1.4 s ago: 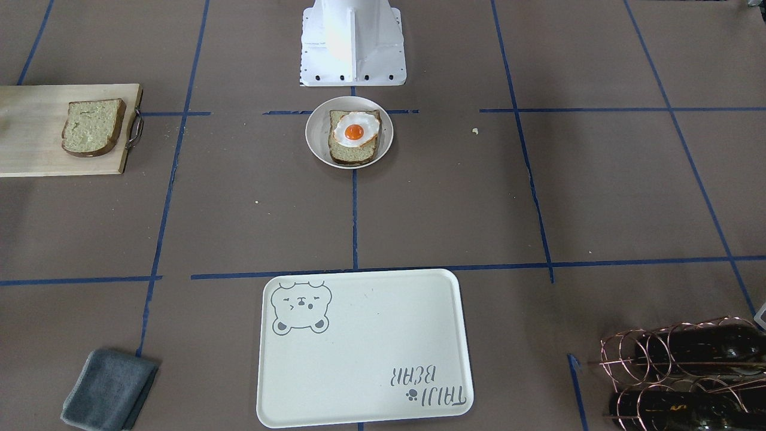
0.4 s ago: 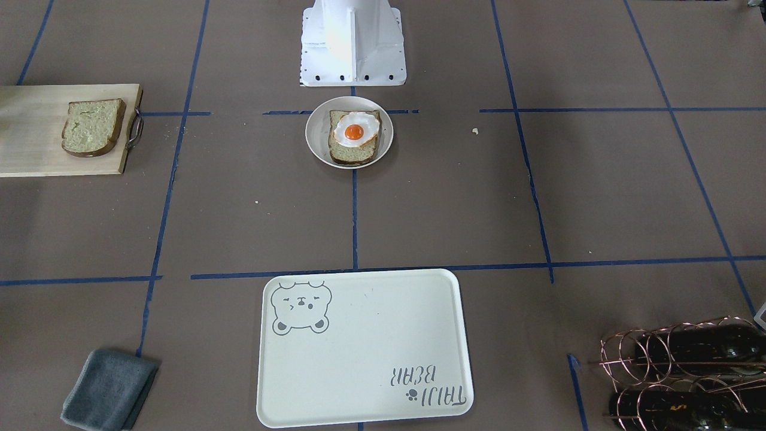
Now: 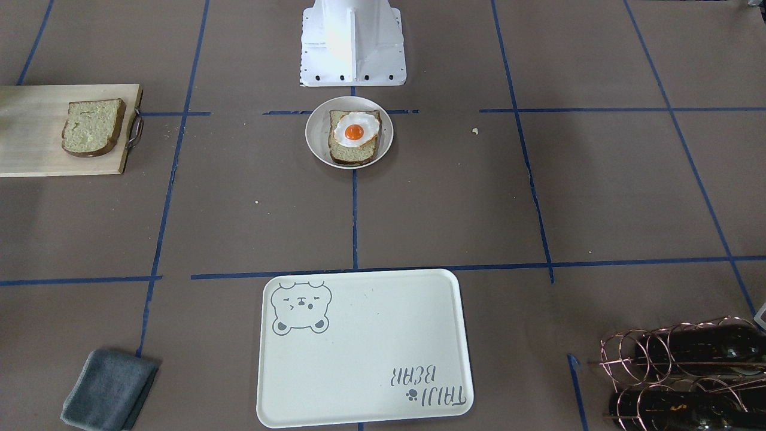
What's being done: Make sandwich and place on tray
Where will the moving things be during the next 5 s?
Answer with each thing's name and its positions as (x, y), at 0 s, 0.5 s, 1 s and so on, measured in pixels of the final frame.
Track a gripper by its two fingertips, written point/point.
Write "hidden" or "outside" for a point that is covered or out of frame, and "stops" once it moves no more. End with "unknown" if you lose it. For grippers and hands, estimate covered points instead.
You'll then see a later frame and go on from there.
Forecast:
plain bread slice: (93, 127) (93, 127) (93, 127) (93, 127) (93, 127) (93, 127) (93, 127) (94, 127) (101, 122) (109, 116) (184, 119)
robot's left gripper: outside outside/(740, 165) (714, 168)/(671, 163) (624, 164)/(585, 160) (588, 164)/(550, 161) stops
robot's right gripper: outside outside outside (25, 131)/outside (67, 127)/(29, 129) (83, 127)/(47, 130) (81, 129)/(59, 131) (74, 130)/(71, 130) (81, 125)/(78, 125) (81, 112)/(79, 113) (135, 124)/(134, 125)

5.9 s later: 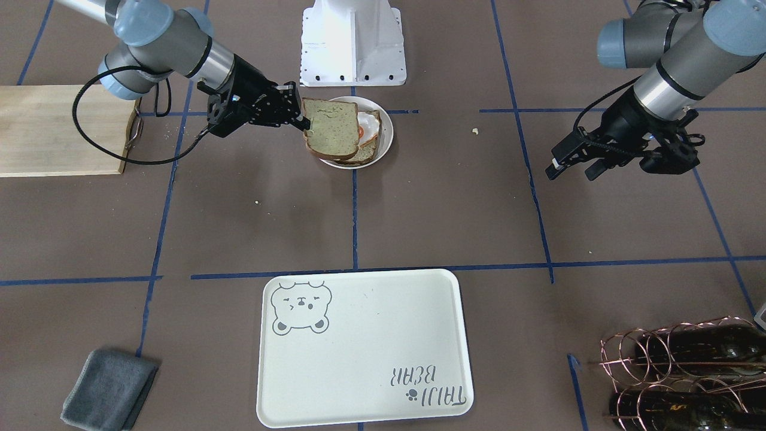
plain bread slice: (330, 128) (341, 129) (351, 129) (354, 130) (353, 131) (352, 132) (352, 132) (352, 132) (354, 131) (355, 131) (347, 129)
robot's left gripper: (586, 177)/(550, 176) (587, 177)/(551, 176) (587, 179)/(552, 178) (585, 180)/(549, 179) (544, 172)/(509, 171) (473, 156)/(438, 159) (426, 138)/(398, 142) (409, 126)/(388, 129) (399, 120)/(383, 123) (393, 124)/(382, 125) (387, 123)/(385, 124)
robot's right gripper: (308, 128)/(306, 129) (333, 129)/(332, 130) (335, 129)/(333, 130) (332, 129)/(325, 133) (318, 132)/(284, 140) (270, 150)/(228, 155) (215, 164)/(169, 170) (180, 167)/(132, 175) (172, 167)/(124, 174) (166, 168)/(118, 175) (163, 168)/(115, 175)

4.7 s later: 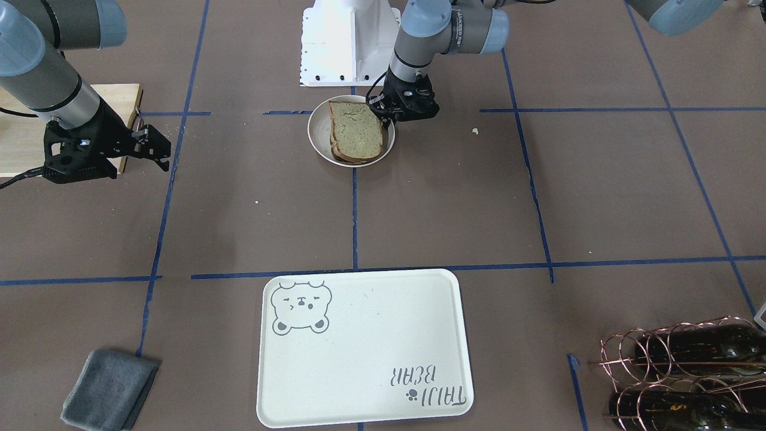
plain bread slice: (356, 131) (340, 128) (327, 121) (345, 170) (364, 219) (369, 271) (374, 323) (376, 340) (377, 343) stops
round white plate: (352, 131) (341, 128) (327, 121) (341, 169) (356, 217) (360, 269) (365, 321) (367, 339) (368, 342) stops
bread slice with egg: (357, 135) (343, 133) (329, 125) (347, 172) (364, 220) (368, 271) (372, 322) (374, 339) (374, 341) stops
robot's left gripper: (392, 124)/(383, 125) (383, 120)/(381, 120) (369, 113)/(367, 112) (370, 127)/(369, 127) (391, 187)/(389, 188) (390, 253)/(389, 255) (389, 288)/(388, 290) (393, 297)/(391, 299) (428, 265)/(410, 282) (486, 212)/(452, 225) (581, 196)/(538, 202)
robot's right gripper: (166, 168)/(118, 175) (157, 169)/(109, 175) (112, 169)/(61, 177) (52, 165)/outside outside outside outside outside outside outside outside

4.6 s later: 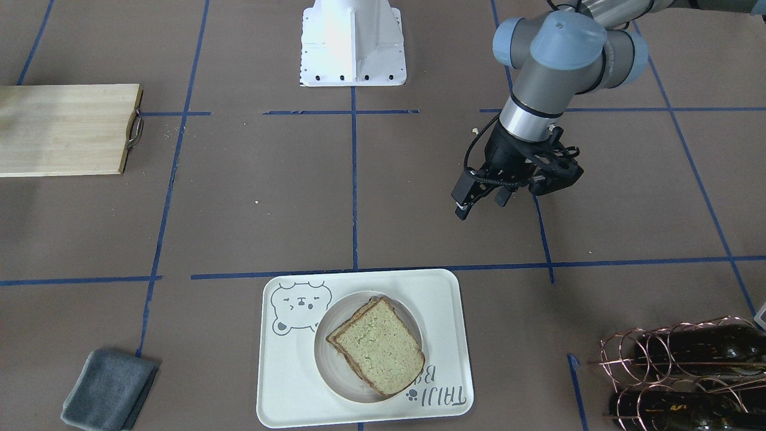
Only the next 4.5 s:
robot's left gripper: (496, 206)/(460, 218) (601, 196)/(556, 201) (753, 183)/(695, 183) outside outside outside outside outside stops

